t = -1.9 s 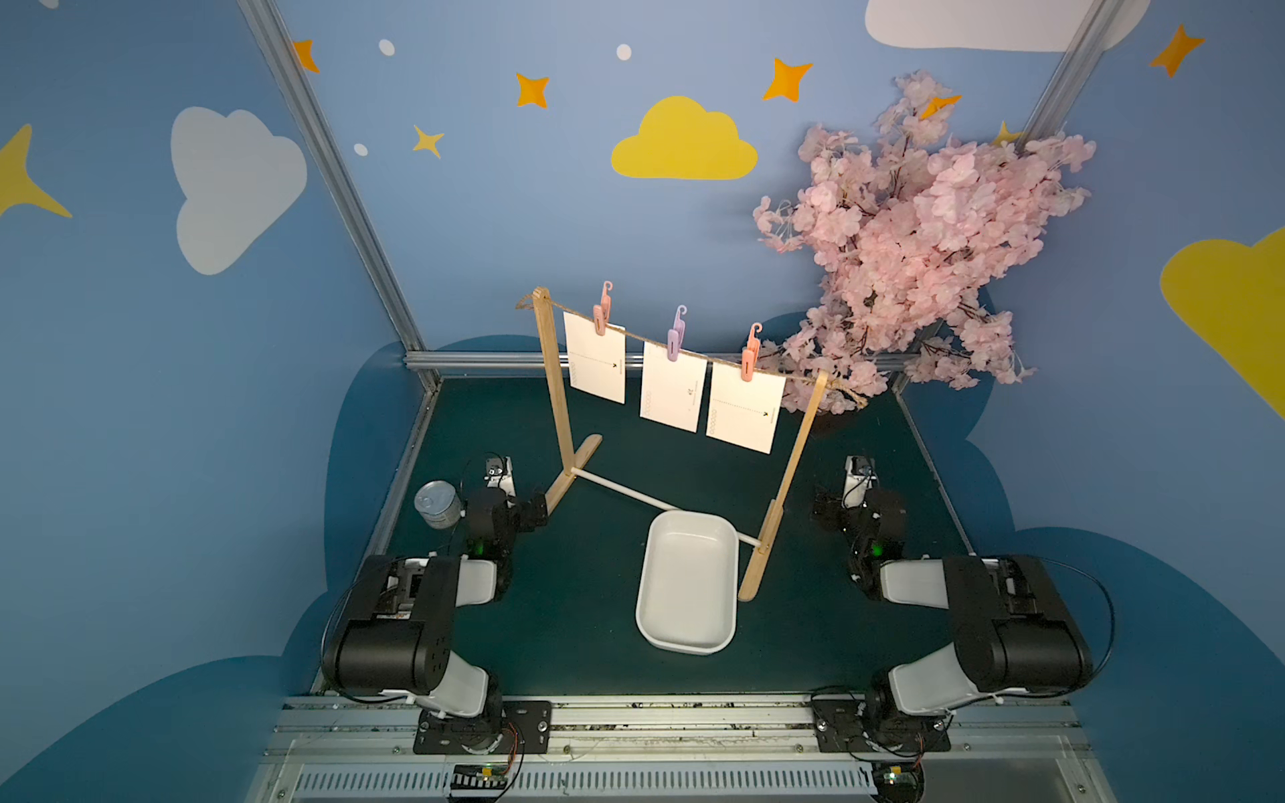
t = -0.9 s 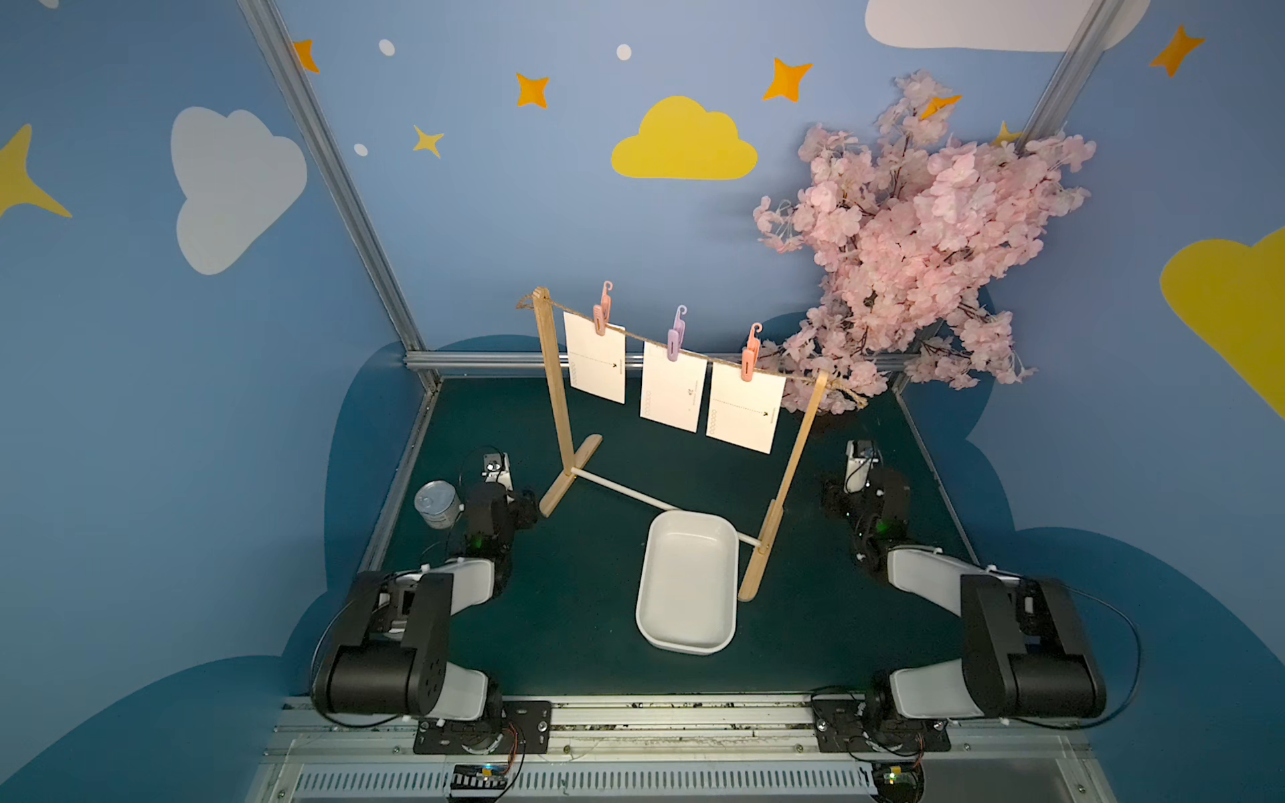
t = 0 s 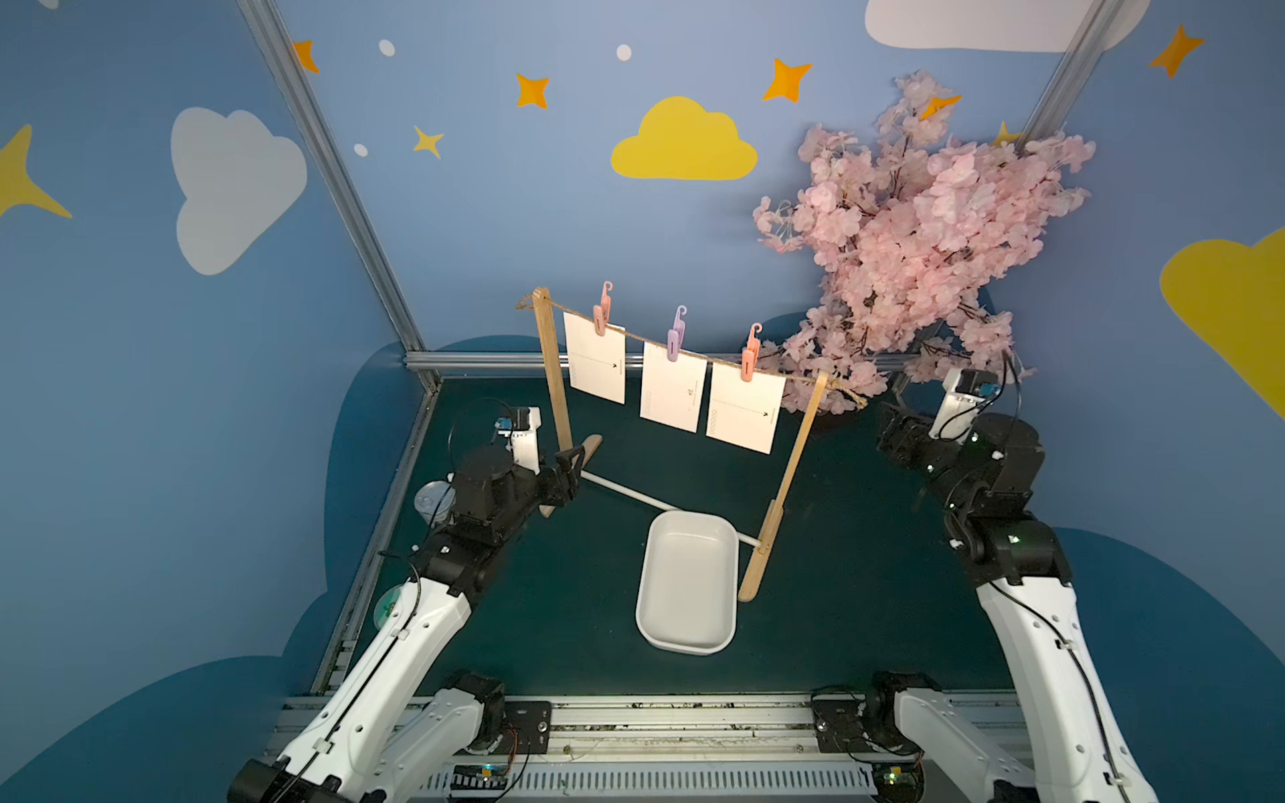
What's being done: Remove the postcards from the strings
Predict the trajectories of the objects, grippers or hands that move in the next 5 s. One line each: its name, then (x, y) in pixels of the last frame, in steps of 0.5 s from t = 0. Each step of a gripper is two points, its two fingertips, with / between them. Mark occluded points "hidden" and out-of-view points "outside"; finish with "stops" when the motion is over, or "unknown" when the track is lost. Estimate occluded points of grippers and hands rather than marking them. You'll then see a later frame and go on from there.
left gripper: (580, 478)/(582, 448) (632, 476)/(641, 450) (686, 465)/(698, 443) (721, 450)/(733, 431) (738, 435)/(752, 422) (746, 431)/(758, 421) (741, 424)/(753, 416) (743, 425)/(754, 419) (744, 425)/(753, 421) (739, 421)/(745, 419) (737, 420)/(741, 418)
right gripper: (877, 442)/(885, 408) (888, 407)/(882, 371) (876, 383)/(860, 348) (851, 364)/(829, 330) (840, 349)/(818, 317) (831, 349)/(811, 319) (823, 350)/(807, 321) (805, 342)/(805, 324) (791, 336)/(801, 325) (783, 333)/(793, 322) (767, 328)/(779, 319)

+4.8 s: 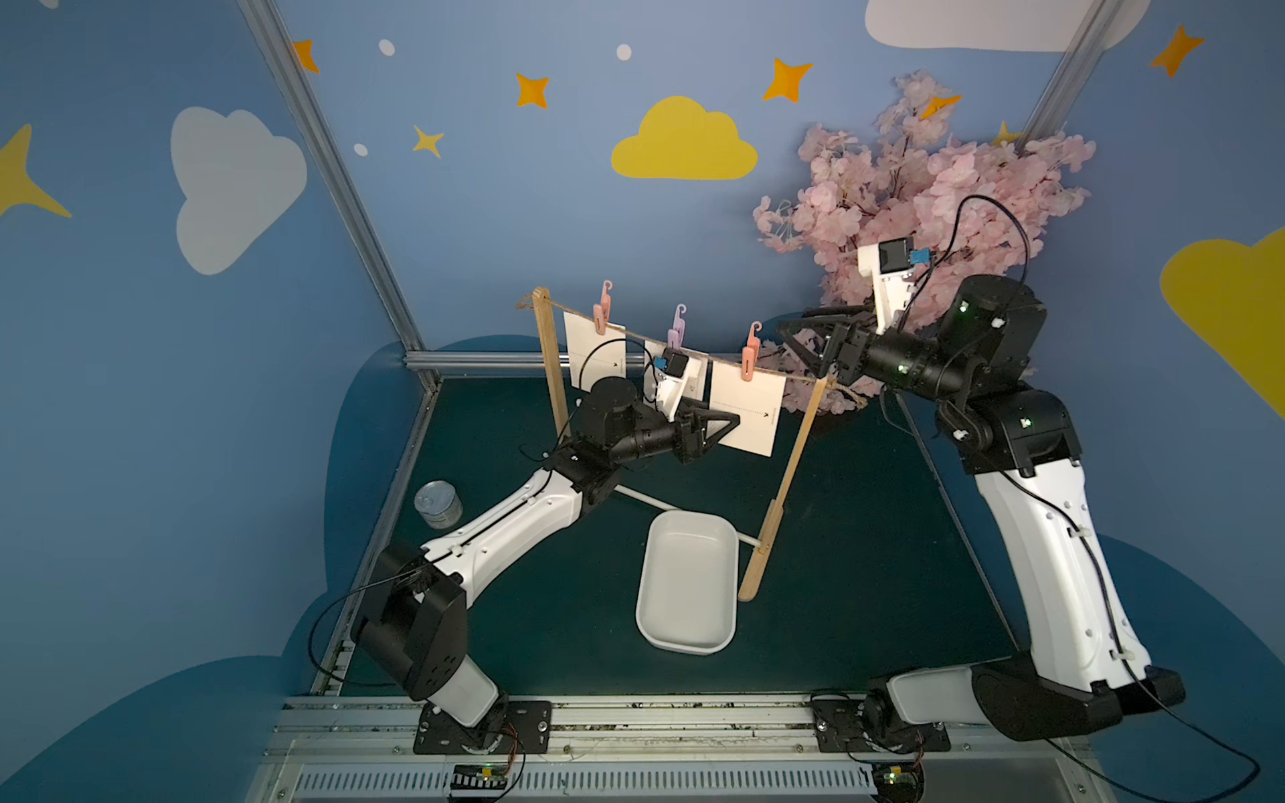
right gripper: (779, 331)/(789, 321) (761, 329)/(773, 320) (754, 333)/(766, 322) (744, 344)/(756, 331) (737, 354)/(751, 330) stops

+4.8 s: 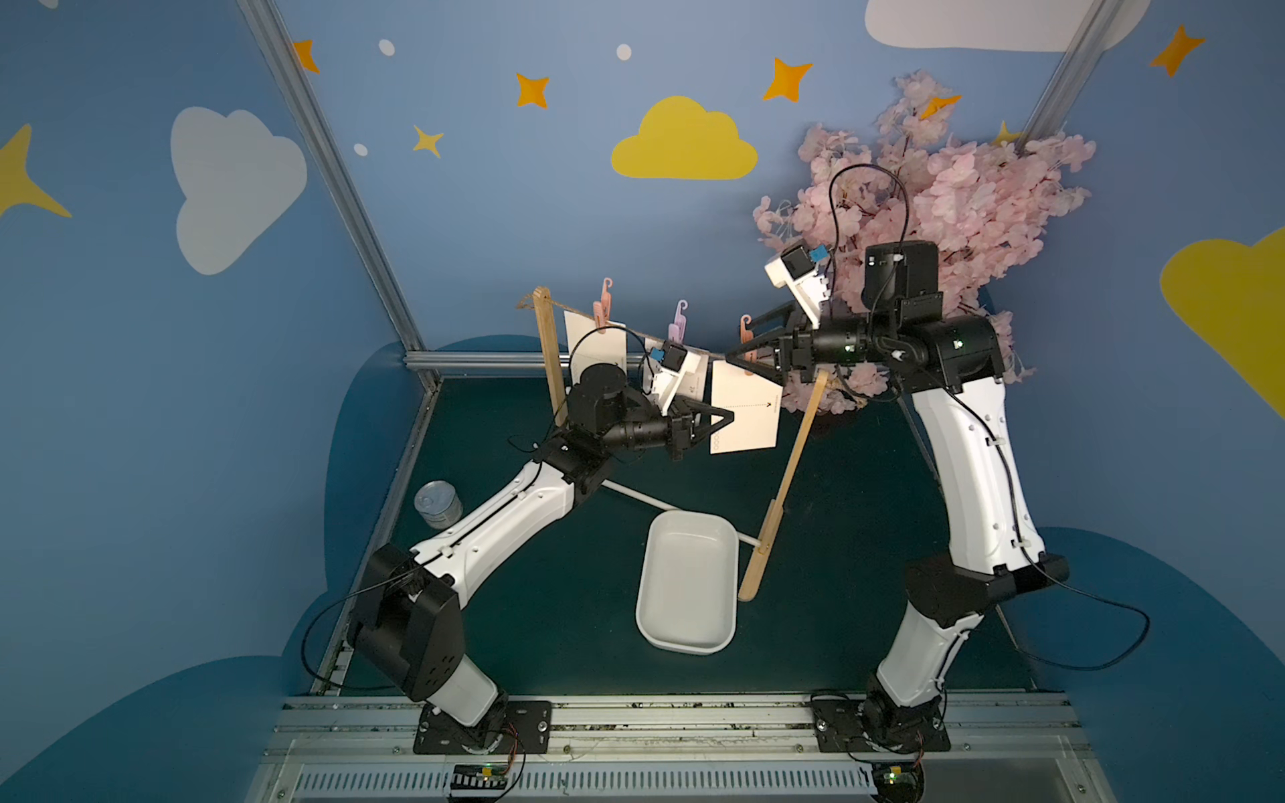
white postcard: (747, 406) (747, 407) (747, 408) (747, 408) (747, 408) (747, 408) (747, 409) (746, 415) (744, 421) (740, 426) (722, 439)
left gripper: (733, 418)/(737, 414) (731, 419)/(736, 415) (732, 420)/(736, 416) (733, 420)/(737, 418) (733, 420)/(737, 418) (733, 420)/(737, 418) (734, 421)/(738, 419) (733, 427)/(737, 425) (730, 433)/(734, 431) (726, 438)/(730, 436) (710, 452)/(714, 450)
right gripper: (727, 357)/(747, 327) (734, 355)/(748, 330) (735, 352)/(748, 331) (733, 349)/(747, 331) (732, 348)/(744, 334) (731, 346)/(740, 337) (729, 344)/(736, 339) (730, 338)/(736, 334) (732, 331)/(738, 327) (736, 322)/(744, 317) (734, 353)/(741, 347)

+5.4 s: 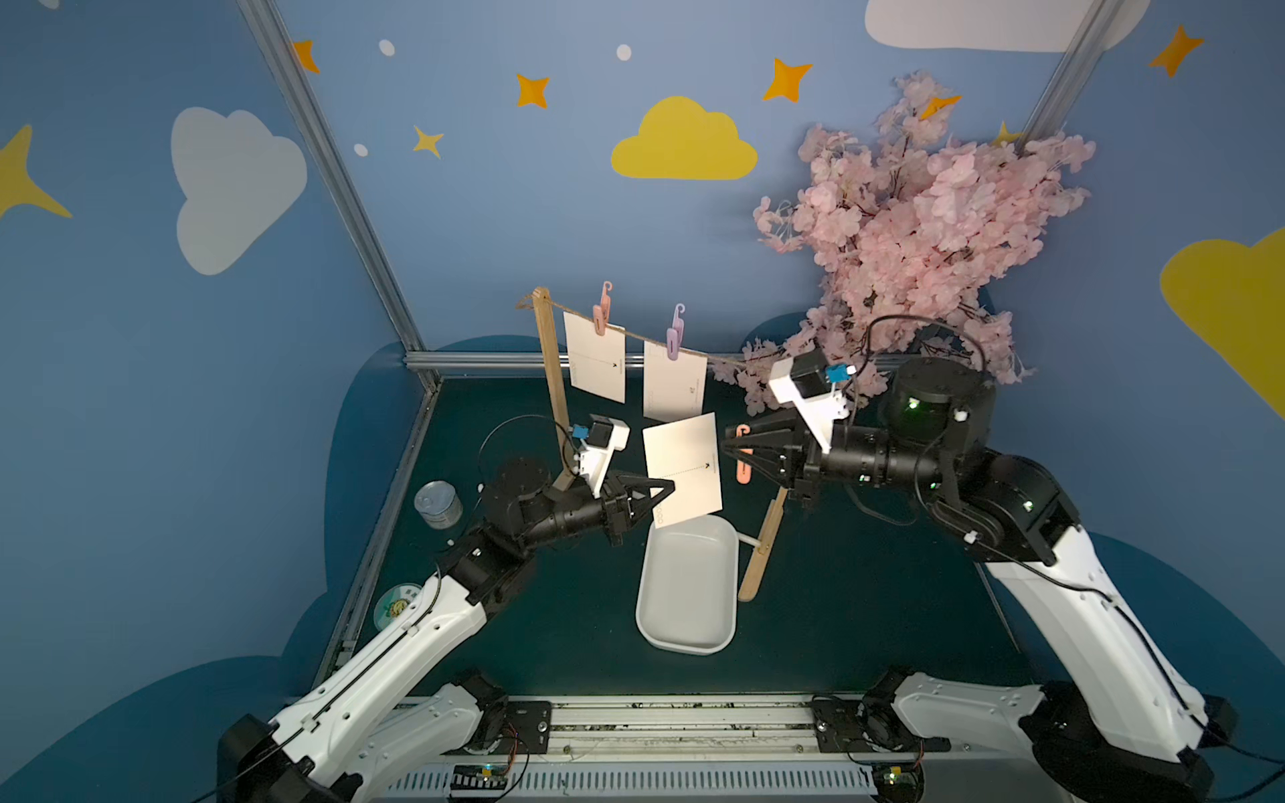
white postcard: (683, 470) (627, 518) (606, 542) (604, 558) (607, 571) (612, 580) stops
pink clothespin: (743, 456) (711, 539) (692, 572) (687, 577) (684, 579) stops
left gripper: (673, 486)/(677, 484) (620, 531)/(624, 529) (602, 553)/(606, 550) (600, 567)/(603, 563) (595, 577)/(599, 565) (591, 580)/(600, 557) (597, 562)/(607, 538) (617, 514)/(630, 491) (639, 448)/(655, 427) (648, 403)/(664, 387) (661, 391)/(674, 379)
right gripper: (721, 448)/(727, 440) (690, 530)/(696, 524) (671, 562)/(678, 556) (666, 567)/(674, 560) (667, 571)/(677, 559) (667, 570)/(682, 552) (665, 552)/(684, 534) (665, 515)/(687, 488) (671, 441)/(695, 404) (672, 362)/(698, 334) (673, 327)/(695, 305)

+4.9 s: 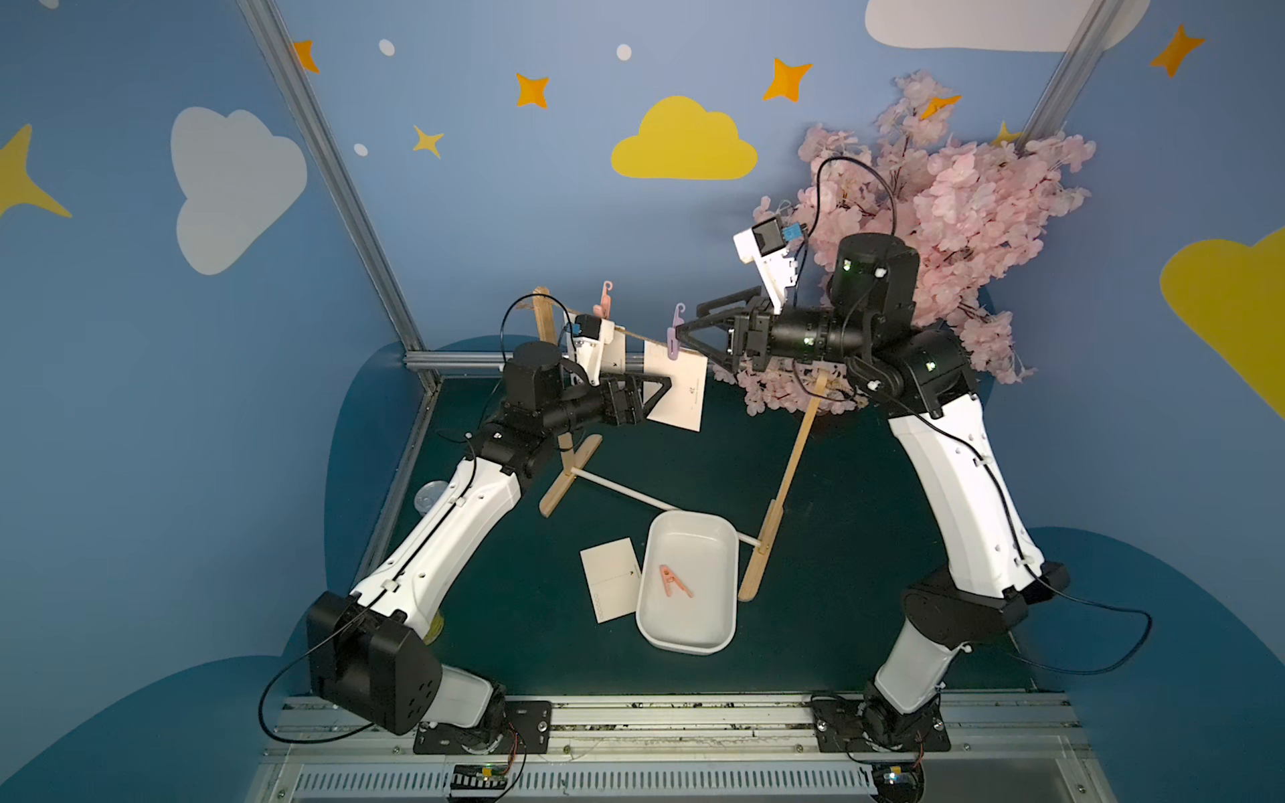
right gripper: (675, 331)/(697, 307) (668, 316)/(690, 300) (665, 309)/(687, 294) (663, 305)/(685, 289) (659, 307)/(681, 293) (657, 310)/(679, 296) (655, 313)/(677, 299) (655, 319)/(677, 303) (651, 327)/(673, 309) (652, 327)/(671, 313) (654, 326)/(667, 318)

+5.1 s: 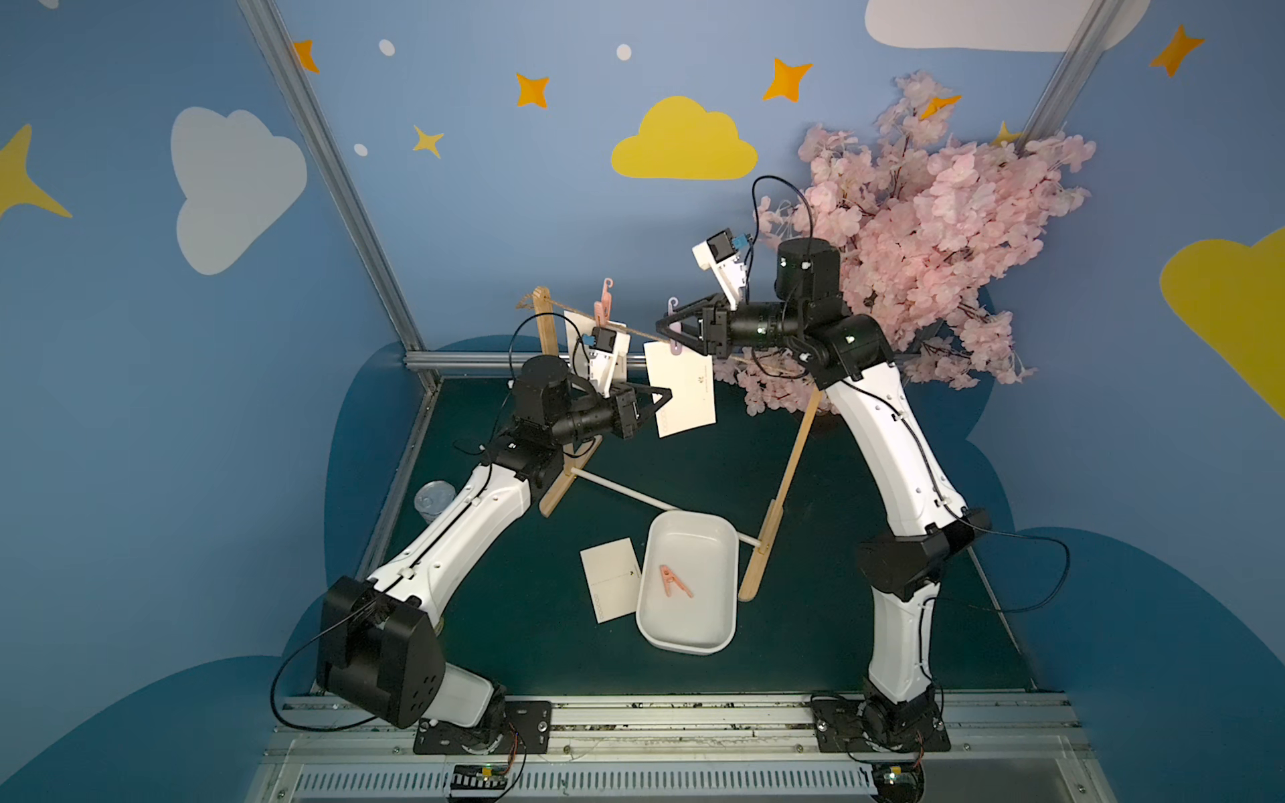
white postcard: (681, 387) (680, 389) (678, 390) (676, 391) (675, 390) (663, 402) (636, 446) (612, 499) (604, 543) (604, 568) (612, 578)
purple clothespin: (675, 327) (673, 333) (673, 330) (678, 323) (687, 311) (685, 336) (684, 426) (688, 515) (685, 558) (676, 578) (669, 600)
left gripper: (669, 393)/(673, 391) (668, 395)/(672, 393) (666, 396)/(670, 394) (665, 397)/(669, 395) (665, 397)/(669, 395) (653, 412)/(657, 410) (627, 457)/(630, 455) (605, 508)/(609, 506) (600, 549)/(604, 545) (598, 573)/(601, 567) (596, 576)/(608, 556)
right gripper: (655, 325)/(667, 319) (655, 323)/(665, 319) (657, 320)/(665, 316) (662, 312)/(670, 308) (670, 298)/(680, 294) (668, 323)/(678, 318) (667, 414)/(676, 408) (671, 504)/(680, 498) (667, 548)/(675, 542) (656, 565)/(665, 558) (653, 574)/(669, 554)

